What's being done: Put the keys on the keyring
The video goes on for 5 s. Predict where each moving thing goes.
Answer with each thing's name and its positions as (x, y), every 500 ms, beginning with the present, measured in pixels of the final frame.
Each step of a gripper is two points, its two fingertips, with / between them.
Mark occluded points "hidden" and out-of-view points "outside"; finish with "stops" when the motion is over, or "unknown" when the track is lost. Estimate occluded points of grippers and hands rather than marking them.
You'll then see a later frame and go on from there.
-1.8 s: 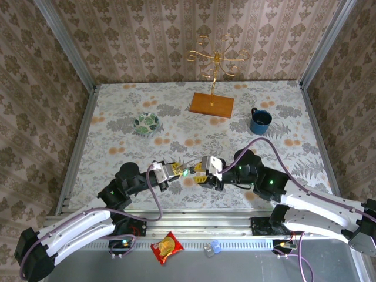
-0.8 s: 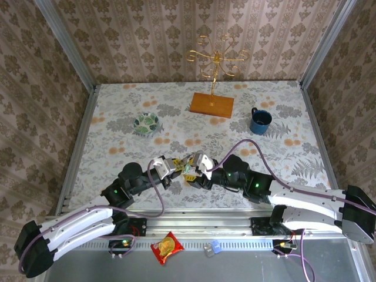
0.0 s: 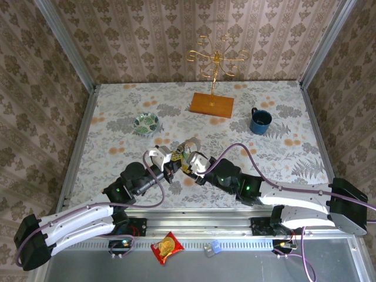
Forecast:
metal keyring plate with small rings: (188, 147) (188, 146) (188, 147) (187, 152) (187, 157) (187, 160) (187, 161) (187, 162) (188, 164) (188, 170) (189, 173)
key with green tag: (186, 155) (186, 152) (186, 152) (186, 151) (185, 151) (184, 153) (183, 155) (185, 155) (190, 157) (192, 163) (192, 166)
robot's left gripper: (182, 154)/(183, 154) (182, 153)/(182, 153) (182, 154)/(183, 155) (182, 154)/(183, 155) (182, 156)/(183, 157) (182, 156)/(183, 157) (182, 158)/(183, 158) (182, 158)/(183, 159) (183, 159)/(184, 160) (184, 166)/(185, 167) (186, 170)/(187, 171)
robot's right gripper: (184, 164)/(189, 156) (185, 160)/(188, 154) (184, 157)/(187, 152) (184, 156)/(187, 150) (186, 153)/(186, 152) (188, 155)/(188, 154) (187, 156)/(188, 154) (186, 156)/(187, 155) (192, 153)/(192, 153) (195, 158)/(195, 158) (197, 159)/(197, 159)

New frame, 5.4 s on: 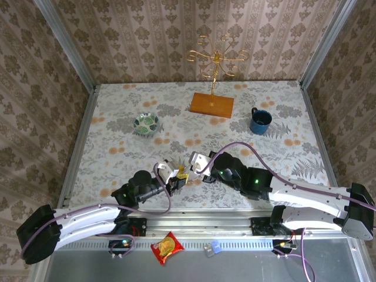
metal keyring plate with small rings: (189, 173) (190, 173) (201, 172) (197, 178) (193, 180) (196, 179) (196, 180) (194, 180) (195, 180) stops
key with green tag: (192, 166) (192, 167) (200, 168) hidden hidden hidden hidden hidden hidden hidden hidden
robot's left gripper: (185, 168)/(188, 174) (181, 168)/(187, 177) (181, 165)/(185, 174) (186, 155)/(188, 165) (191, 161)/(191, 170) (192, 162)/(192, 168) (194, 164)/(194, 169) (195, 166)/(195, 171) (195, 167)/(195, 168) stops
robot's right gripper: (197, 159)/(197, 158) (196, 159)/(197, 159) (202, 160)/(202, 160) (200, 163)/(200, 162) (199, 164)/(199, 163) (198, 165)/(198, 164) (198, 165)/(198, 165) (197, 165)/(196, 165) (197, 164)/(197, 164) (203, 163)/(203, 162) (205, 165)/(205, 165)

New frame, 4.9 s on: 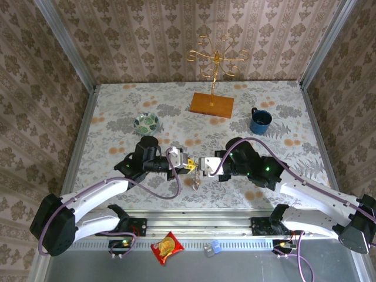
metal keyring plate with small rings: (197, 177) (197, 177) (197, 177) (195, 176) (197, 174) (197, 173) (196, 173) stops
robot's right gripper: (205, 164)/(205, 164) (205, 171)/(206, 159) (197, 170)/(198, 162) (197, 164)/(197, 164) (195, 163)/(195, 163) (194, 164)/(194, 162) (199, 166)/(200, 158) (197, 161)/(197, 159) (199, 156)/(199, 156) (201, 160)/(203, 153) (201, 166)/(201, 157)

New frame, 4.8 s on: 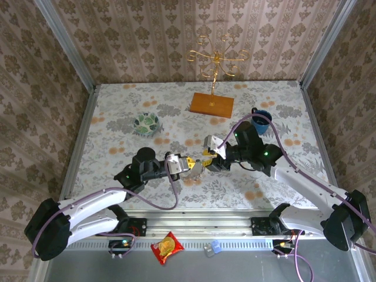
robot's right gripper: (202, 163)/(203, 155) (198, 166)/(198, 160) (195, 164)/(195, 163) (197, 163)/(197, 163) (199, 168)/(199, 160) (196, 164)/(197, 159) (197, 159)/(197, 159) (198, 163)/(198, 163) stops

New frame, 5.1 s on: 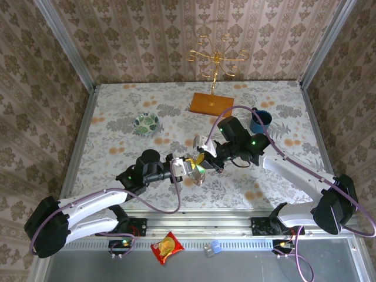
robot's right gripper: (197, 164)/(197, 163) (201, 160)/(202, 158) (204, 168)/(205, 157) (200, 167)/(200, 157) (198, 163)/(198, 162) (195, 164)/(195, 164) (197, 167)/(196, 158) (199, 165)/(199, 157) (199, 160)/(199, 160) (197, 164)/(198, 157) (197, 161)/(197, 161)

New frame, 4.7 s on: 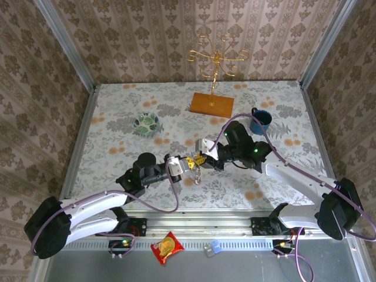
robot's right gripper: (196, 162)/(196, 159) (196, 162)/(196, 161) (195, 162)/(195, 162) (195, 163)/(195, 162) (194, 163)/(194, 162) (194, 163)/(194, 162) (200, 163)/(202, 153) (197, 163)/(198, 158) stops

